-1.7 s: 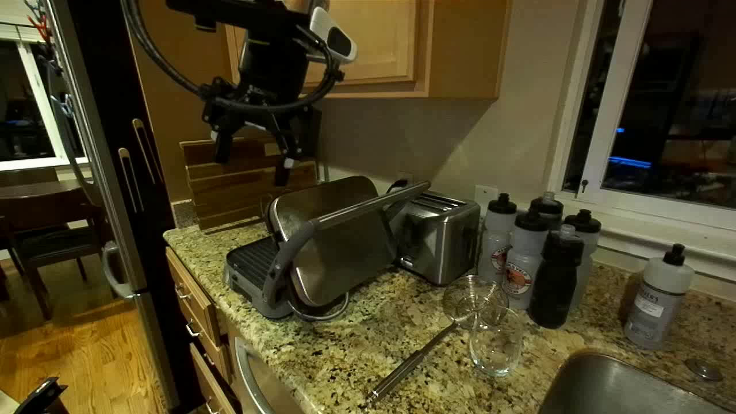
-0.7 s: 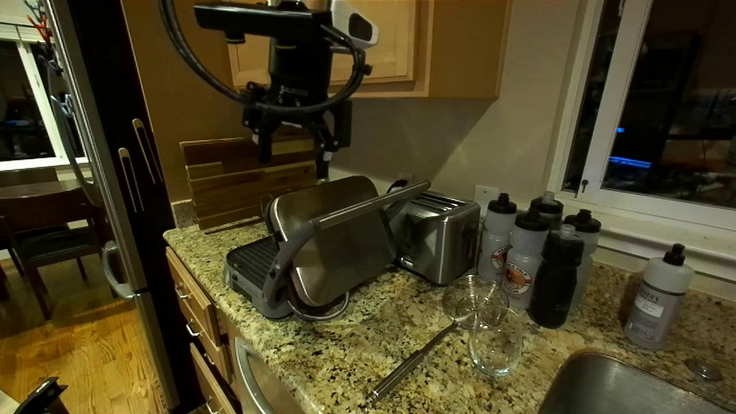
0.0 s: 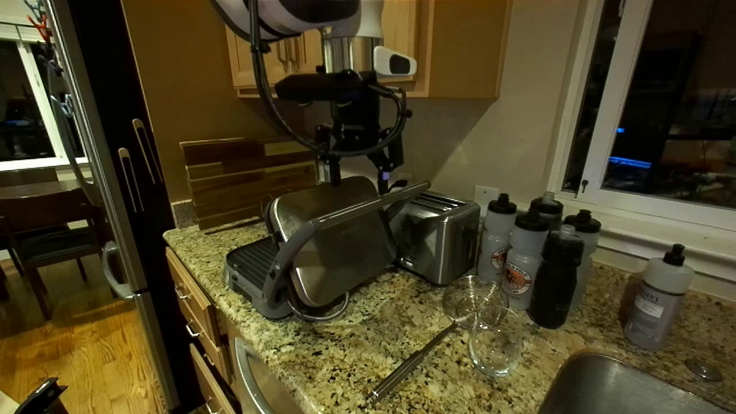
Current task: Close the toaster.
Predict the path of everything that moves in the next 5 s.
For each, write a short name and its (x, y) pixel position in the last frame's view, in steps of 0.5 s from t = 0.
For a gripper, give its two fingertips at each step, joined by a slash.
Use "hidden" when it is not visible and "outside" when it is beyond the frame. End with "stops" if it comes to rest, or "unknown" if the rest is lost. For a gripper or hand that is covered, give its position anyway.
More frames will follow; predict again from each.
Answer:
robot gripper: (336, 185)/(384, 197) (346, 200)/(393, 210) (351, 207)/(392, 217) (361, 211)/(382, 221) (359, 206)/(372, 216) (351, 197)/(362, 206) (333, 179)/(342, 187) (324, 173)/(332, 181) (334, 181)/(344, 190) (356, 202)/(366, 212) (354, 195)/(376, 207)

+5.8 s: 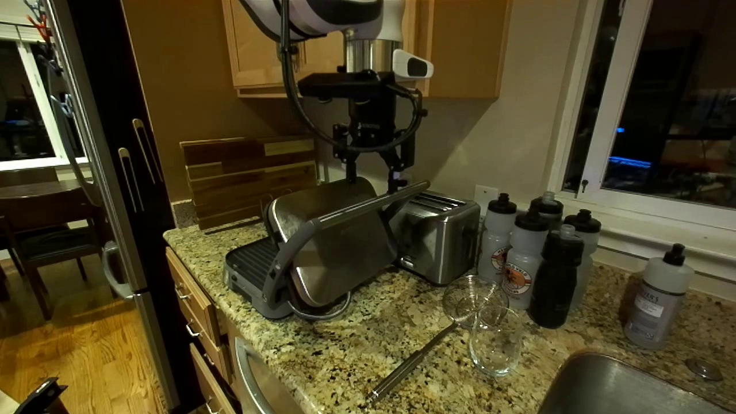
silver sandwich toaster press: (319, 248) (319, 248) (319, 248) (319, 248) (318, 248) (315, 246) (308, 240) (302, 240) (300, 242) stops
robot gripper: (351, 185)/(392, 198) (352, 200)/(394, 212) (357, 212)/(393, 224) (366, 214)/(383, 225) (365, 211)/(377, 222) (355, 200)/(367, 209) (328, 178)/(338, 184) (298, 172)/(307, 178) (288, 173)/(297, 178) (280, 175)/(288, 179) (271, 177)/(279, 182)

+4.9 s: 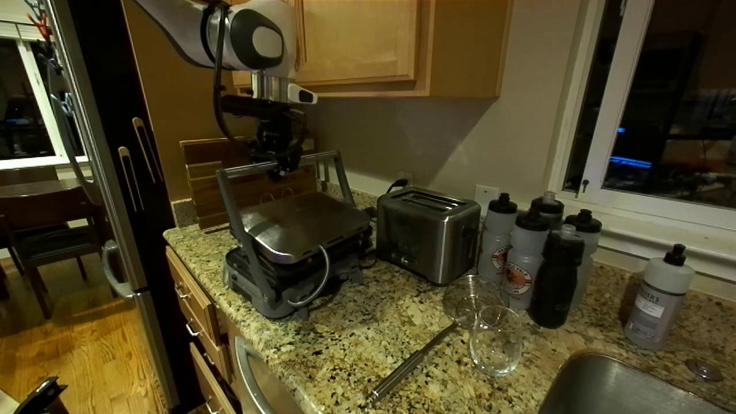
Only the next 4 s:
silver sandwich toaster press: (297, 244) (294, 248) (292, 251) (291, 255) stops
robot gripper: (273, 176)/(281, 181) (260, 187)/(268, 191) (255, 199)/(263, 202) (251, 210)/(259, 214) (248, 210)/(261, 214) (246, 206)/(263, 212) (243, 202)/(266, 209) (243, 179)/(271, 186) (243, 156)/(277, 162)

